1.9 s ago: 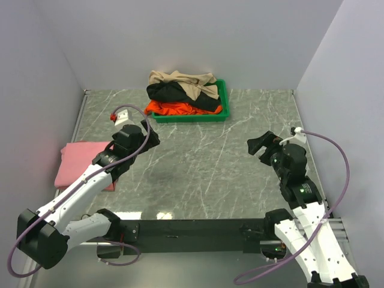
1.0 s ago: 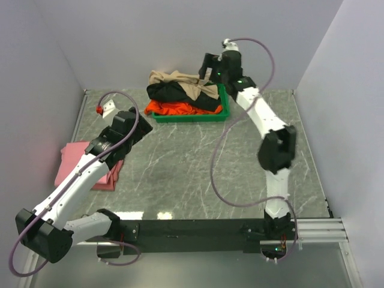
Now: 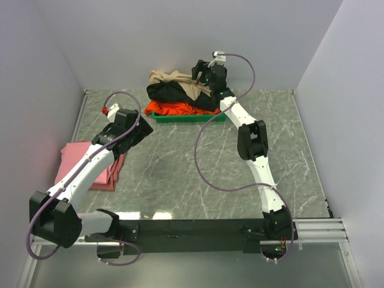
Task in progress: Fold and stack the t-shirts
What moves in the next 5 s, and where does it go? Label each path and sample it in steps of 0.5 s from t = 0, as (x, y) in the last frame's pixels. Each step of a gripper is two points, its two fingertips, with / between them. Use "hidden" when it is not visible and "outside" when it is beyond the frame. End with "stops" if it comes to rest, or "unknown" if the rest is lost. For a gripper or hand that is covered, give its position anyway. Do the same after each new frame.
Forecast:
tan t-shirt: (186, 83) (185, 83) (185, 84) (202, 72) (205, 98) (201, 171) (203, 200) (203, 200) (203, 200) (203, 200) (209, 191)
robot's left gripper: (133, 141)/(150, 129) (130, 142)/(147, 129) (130, 144)/(146, 131) (129, 146)/(145, 133) (128, 149)/(144, 136) (128, 155)/(144, 142) (133, 175)/(149, 163) (135, 179)/(152, 167) (137, 174)/(154, 162) (138, 177)/(154, 165) (137, 179)/(153, 167)
robot's right gripper: (192, 69)/(205, 70) (192, 78)/(202, 82) (196, 79)/(196, 79) (199, 25)/(199, 25) (203, 25)/(203, 25) (242, 97)/(242, 97) (248, 143)/(264, 153) (195, 164)/(212, 166) (221, 142)/(235, 151) (209, 147)/(227, 150) (203, 176)/(206, 175)

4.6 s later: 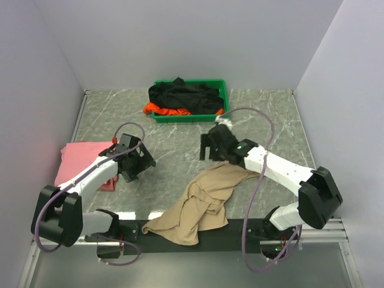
tan t-shirt: (203, 200) (211, 188) (220, 176) (217, 178) (213, 178) (208, 177) (206, 178) (203, 178) (203, 175) (204, 167) (204, 158)
robot's left gripper: (138, 177)/(154, 165) (137, 179)/(153, 167) (140, 181)/(158, 170) (157, 173)/(172, 164) (168, 168)/(168, 168) (156, 168)/(156, 168) (156, 169)/(156, 169) (156, 169)/(156, 169) (153, 169)/(153, 169) (134, 123)/(134, 123) (51, 114)/(51, 114)
robot's right gripper: (201, 155)/(220, 155) (208, 173)/(208, 173) (236, 152)/(236, 152) (229, 157)/(234, 158) (228, 157)/(233, 159) (221, 165)/(228, 165) (216, 167)/(226, 166) (219, 168)/(228, 167) (236, 154)/(236, 154) (288, 116)/(288, 116) (356, 119)/(356, 119)

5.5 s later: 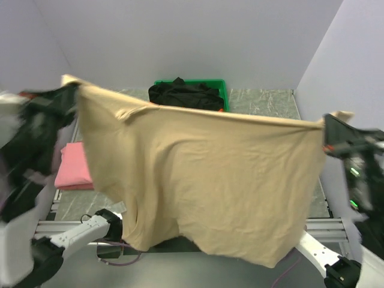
tan t-shirt: (201, 174) (191, 183) (193, 175) (194, 172) (195, 164) (190, 188) (196, 178) (201, 175) (202, 166) (204, 153) (195, 131)
robot's left gripper: (77, 82)/(77, 82) (134, 121)/(134, 121) (140, 113)/(140, 113) (132, 108)/(132, 108) (106, 108)/(106, 108) outside (104, 78)/(104, 78) (144, 115)/(144, 115) (142, 103)/(142, 103) (135, 92)/(135, 92) (94, 73)/(94, 73)
robot's right gripper: (326, 110)/(326, 110) (260, 135)/(260, 135) (255, 122)/(255, 122) (262, 117)/(262, 117) (288, 118)/(288, 118) (356, 162)/(356, 162) (292, 119)/(292, 119) (264, 132)/(264, 132) (268, 121)/(268, 121) (280, 109)/(280, 109) (319, 93)/(319, 93)

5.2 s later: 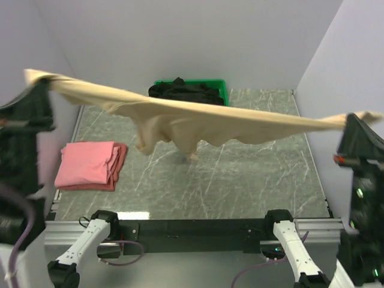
tan t-shirt: (189, 119) (190, 164) (199, 172) (202, 171) (202, 171) (203, 177) (200, 167) (195, 150) (190, 132) (187, 148) (183, 160)
robot's left gripper: (44, 74)/(44, 74) (20, 66)/(20, 66) (139, 113)/(139, 113) (146, 110)/(146, 110) (144, 107)/(144, 107) (140, 130)/(140, 130) (139, 161)/(139, 161) (133, 144)/(133, 144) (65, 89)/(65, 89) (7, 82)/(7, 82) outside
robot's right gripper: (353, 108)/(353, 108) (349, 115)/(349, 115) (265, 136)/(265, 136) (259, 129)/(259, 129) (261, 122)/(261, 122) (265, 133)/(265, 133) (267, 151)/(267, 151) (276, 136)/(276, 136) (327, 98)/(327, 98) (354, 112)/(354, 112) (349, 136)/(349, 136)

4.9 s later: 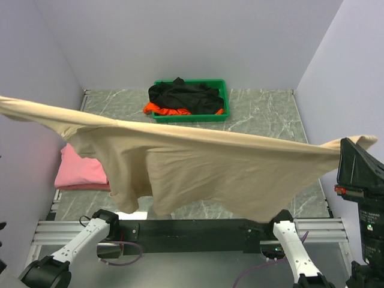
tan t-shirt: (189, 163) (168, 153) (182, 161) (195, 169) (198, 170) (199, 169) (198, 167) (197, 167) (197, 167) (196, 167) (194, 165)
robot's left gripper: outside (4, 67)/(4, 67) (120, 101)/(135, 95) (122, 122)/(140, 111) (141, 170)/(159, 161) (146, 166)/(163, 156) (126, 161)/(140, 148) (119, 152)/(134, 139) (135, 148)/(152, 138) (137, 140)/(153, 132) (138, 132)/(154, 124)
robot's right gripper: (349, 132)/(349, 132) (332, 121)/(332, 121) (260, 123)/(268, 126) (249, 130)/(265, 137) (221, 161)/(237, 166) (227, 161)/(242, 167) (238, 158)/(252, 165) (242, 159)/(257, 166) (236, 136)/(251, 141) (237, 139)/(253, 143) (243, 134)/(259, 138)

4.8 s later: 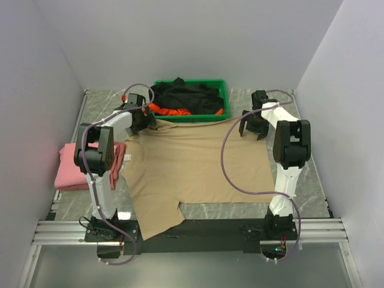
tan t-shirt: (194, 166) (194, 164) (194, 163) (194, 163) (194, 163) (194, 162) (194, 161) (194, 160) (195, 160) stops
robot's left gripper: (137, 133)/(153, 126) (136, 133)/(152, 125) (142, 164)/(161, 155) (145, 224)/(164, 222) (145, 232)/(155, 232) (148, 227)/(148, 227) (150, 216)/(150, 216) (152, 208)/(152, 208) (152, 200)/(152, 200) (148, 200)/(148, 200) (152, 180)/(152, 180)
robot's right gripper: (242, 136)/(257, 139) (246, 130)/(261, 135) (252, 142)/(268, 151) (257, 149)/(272, 160) (260, 162)/(273, 176) (257, 177)/(266, 193) (254, 185)/(263, 201) (259, 194)/(259, 194) (266, 182)/(266, 182) (264, 190)/(264, 190) (264, 180)/(264, 180)

